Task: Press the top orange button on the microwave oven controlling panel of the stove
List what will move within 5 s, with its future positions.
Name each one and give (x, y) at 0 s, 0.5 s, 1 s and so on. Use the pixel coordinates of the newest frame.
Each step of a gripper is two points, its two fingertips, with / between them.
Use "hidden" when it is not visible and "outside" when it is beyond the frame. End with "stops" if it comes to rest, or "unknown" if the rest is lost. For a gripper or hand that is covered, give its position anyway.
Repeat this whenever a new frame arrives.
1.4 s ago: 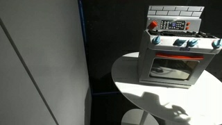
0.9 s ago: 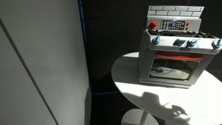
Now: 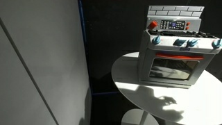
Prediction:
black robot gripper: outside (214, 34)/(221, 34) (208, 28)/(221, 28) (204, 25)/(221, 25) (201, 24)/(220, 24) (199, 23)/(219, 22) (195, 22)/(215, 22) (192, 23)/(212, 22) (190, 24)/(210, 23) (187, 24)/(207, 24) (187, 24)/(207, 24)

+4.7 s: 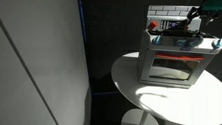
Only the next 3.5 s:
black robot gripper: (187, 24)/(207, 24) (187, 24)/(207, 24) (187, 24)/(207, 24) (189, 23)/(209, 23) (191, 21)/(211, 21) (197, 16)/(217, 16) (213, 5)/(221, 4) outside

